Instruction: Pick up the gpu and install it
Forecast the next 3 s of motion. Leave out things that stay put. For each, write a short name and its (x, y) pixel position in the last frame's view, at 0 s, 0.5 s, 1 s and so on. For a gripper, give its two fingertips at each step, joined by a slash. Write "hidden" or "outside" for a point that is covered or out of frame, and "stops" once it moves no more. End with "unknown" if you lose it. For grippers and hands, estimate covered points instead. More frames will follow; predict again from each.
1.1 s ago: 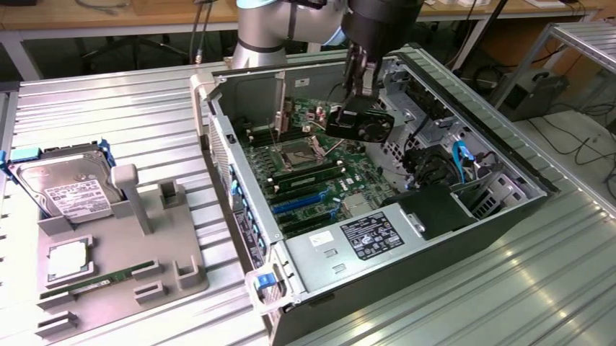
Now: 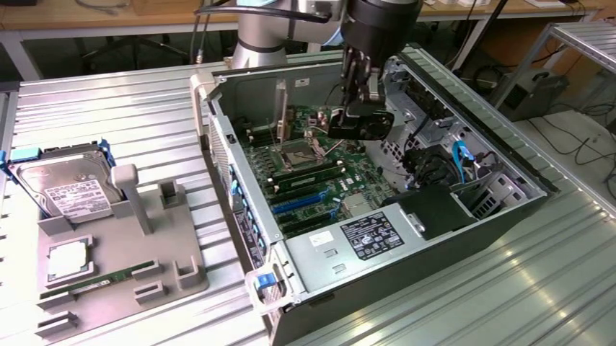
graphics card with black cooler: (339, 123) (337, 126) (335, 130) (333, 134) (329, 143) (325, 155) (322, 163)
gripper: (346, 116)/(347, 124) (345, 118)/(347, 126) (342, 121)/(345, 130) (338, 125)/(342, 133) (335, 135)/(340, 143) (335, 145)/(340, 154) (330, 154)/(334, 162)

